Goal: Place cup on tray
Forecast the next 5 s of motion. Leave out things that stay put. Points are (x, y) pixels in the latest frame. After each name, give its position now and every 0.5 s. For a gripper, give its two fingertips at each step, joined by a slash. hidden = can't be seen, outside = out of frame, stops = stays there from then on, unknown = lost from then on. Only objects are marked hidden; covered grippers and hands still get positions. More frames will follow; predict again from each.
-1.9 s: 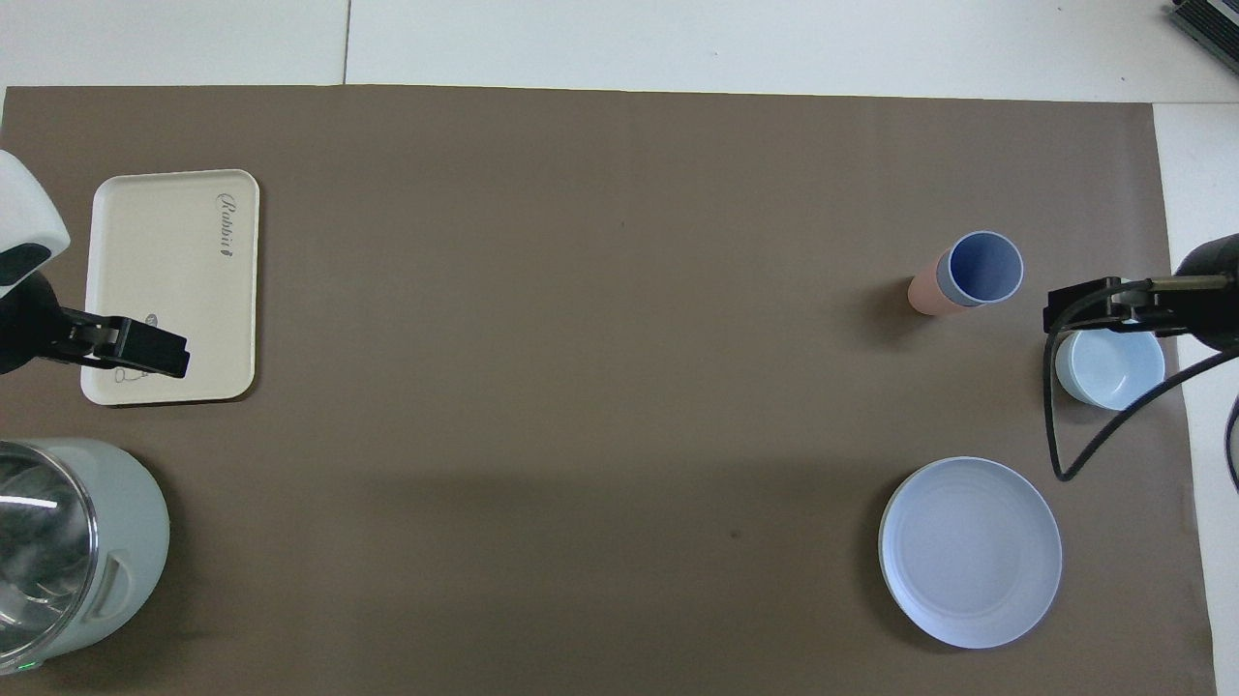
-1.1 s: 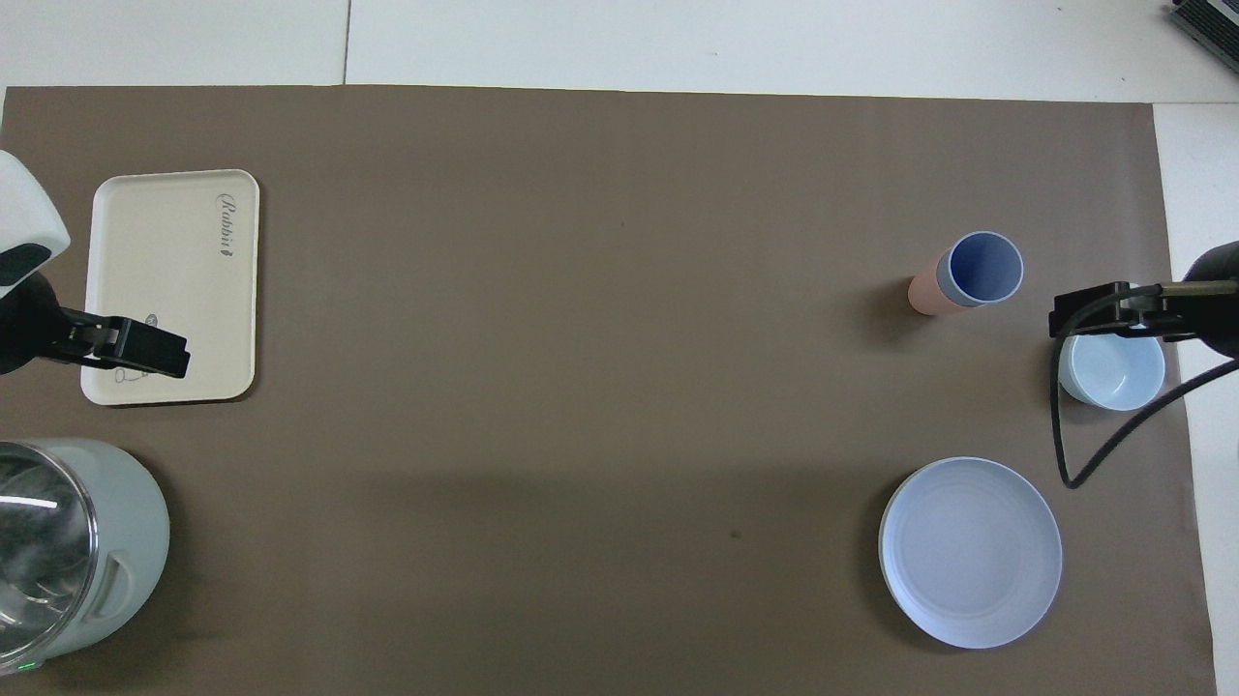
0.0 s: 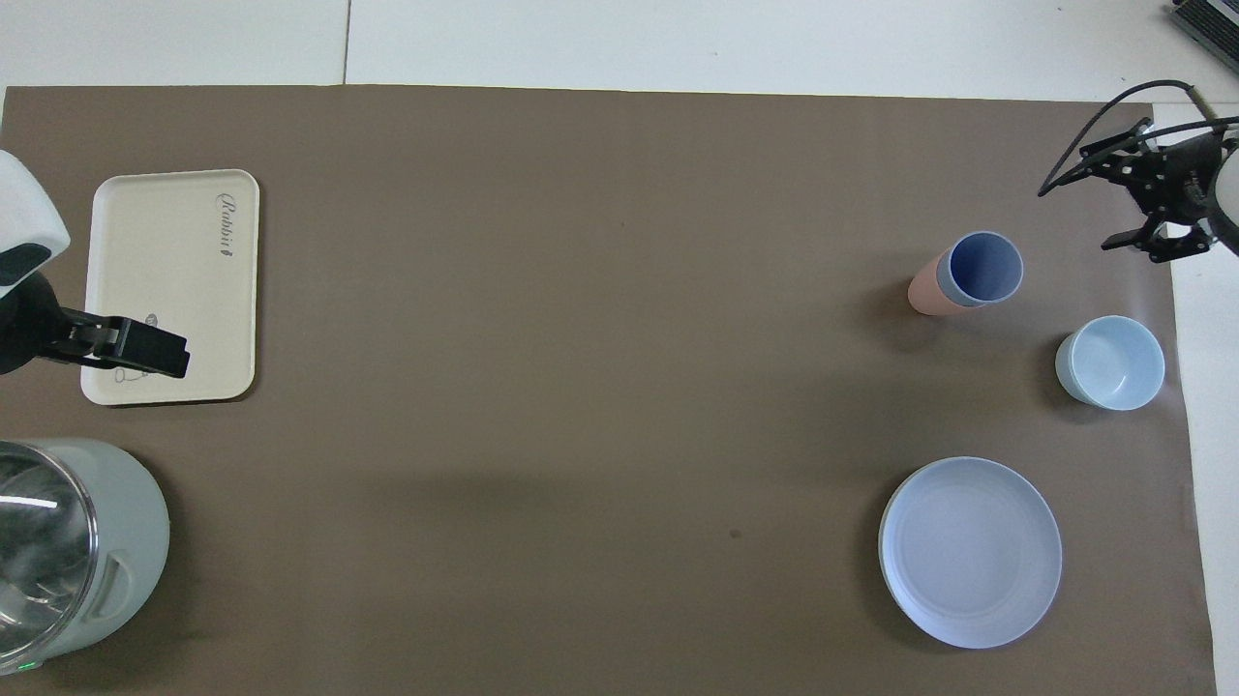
blue cup: (974, 273) (974, 273) (974, 273) (974, 273) (968, 274) (958, 280) (900, 291) (836, 290) (790, 294) (725, 282) (696, 279)
pink cup: (953, 282) (953, 282) (953, 282) (953, 282) (950, 282) (941, 287) (885, 299) (828, 300) (787, 302) (725, 294) (695, 291)
robot's left gripper: (177, 363)/(69, 351) (179, 363)/(71, 351) (176, 336)/(67, 324) (179, 302)/(68, 288) (304, 292)/(196, 299) (384, 272)/(287, 310) (494, 274)/(401, 317) (582, 311)/(490, 354) (653, 321)/(563, 365) (711, 297)/(632, 341) (685, 299)/(648, 319)
robot's right gripper: (1111, 238)/(1069, 179) (1052, 258)/(1030, 195) (1003, 289)/(984, 227) (970, 305)/(955, 244) (945, 316)/(933, 255) (921, 324)/(911, 271) (871, 335)/(854, 279) (811, 342)/(792, 279) (762, 352)/(743, 287) (707, 349)/(693, 281) (681, 340)/(672, 271)

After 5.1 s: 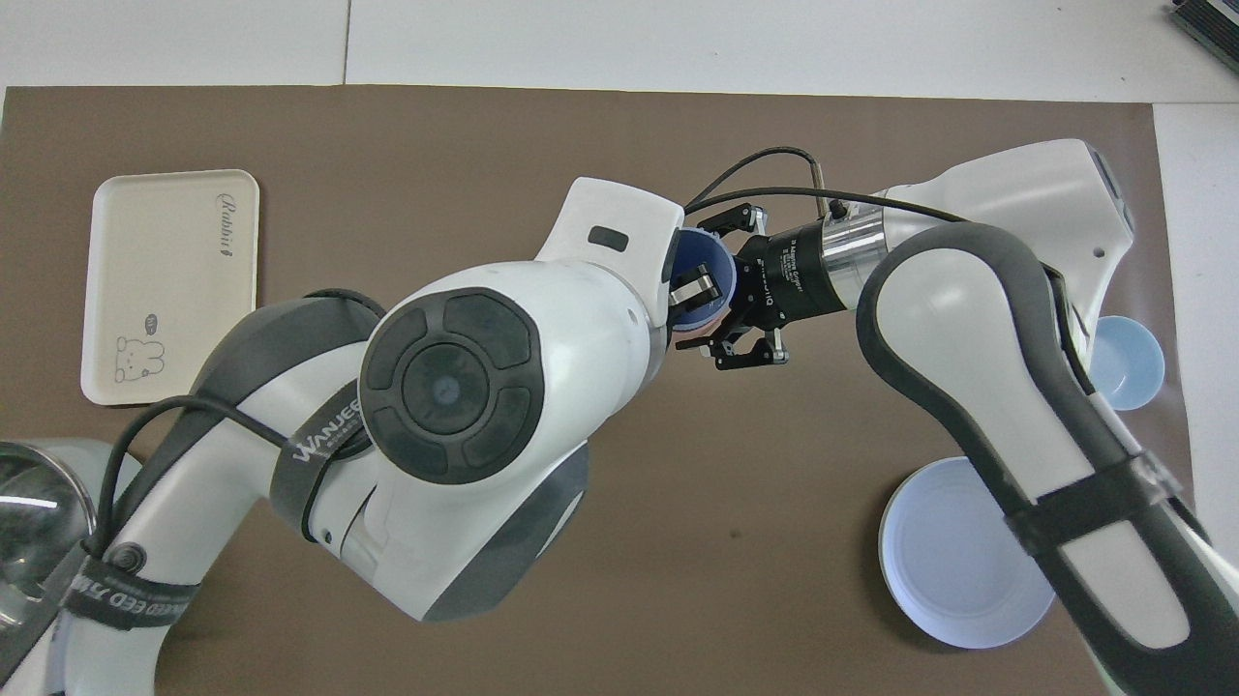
blue cup: (693, 280) (679, 279) (660, 263) (467, 236) (252, 207) (164, 242) (162, 274) (172, 282) stops
pink cup: (691, 292) (685, 292) (682, 292) (796, 286) (925, 279) (945, 288) (951, 285) stops
robot's left gripper: (672, 300)/(643, 315) (648, 303)/(638, 308) (606, 273)/(602, 276) (396, 199)/(391, 202) (218, 211)/(213, 213) (124, 245)/(121, 245) (145, 282)/(142, 282) (161, 253)/(99, 245) (204, 254)/(118, 240) (226, 315)/(129, 301) (193, 341)/(88, 325)
robot's right gripper: (681, 340)/(671, 271) (679, 339)/(670, 269) (680, 340)/(671, 270) (788, 302)/(788, 235) (901, 319)/(901, 260) (924, 320)/(925, 266) (925, 319)/(928, 267) (933, 332)/(938, 272) (956, 332)/(963, 267) (1021, 321)/(1022, 250) (1061, 319)/(1028, 251)

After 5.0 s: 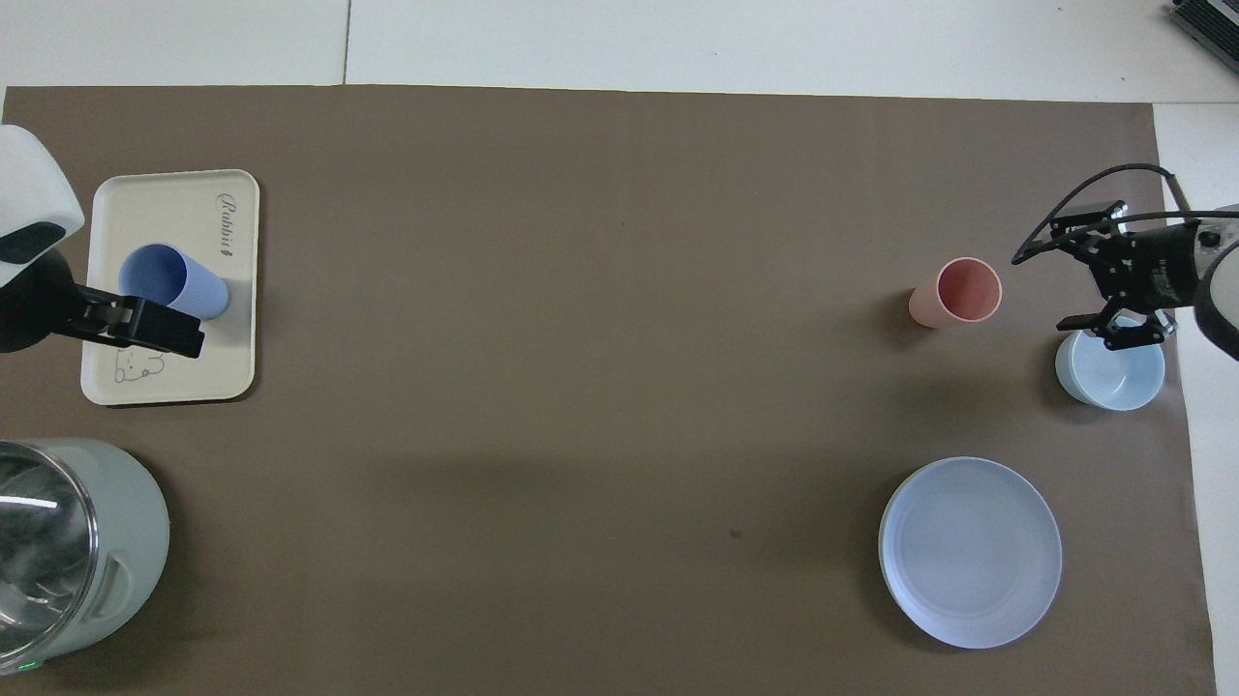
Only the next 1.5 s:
robot's left gripper: (193, 340)/(89, 325) (182, 345)/(77, 328) (176, 352)/(72, 330) (155, 351)/(50, 334)
robot's right gripper: (1061, 319)/(1029, 250) (1021, 334)/(948, 294) (1047, 335)/(956, 308) (1082, 315)/(979, 300)

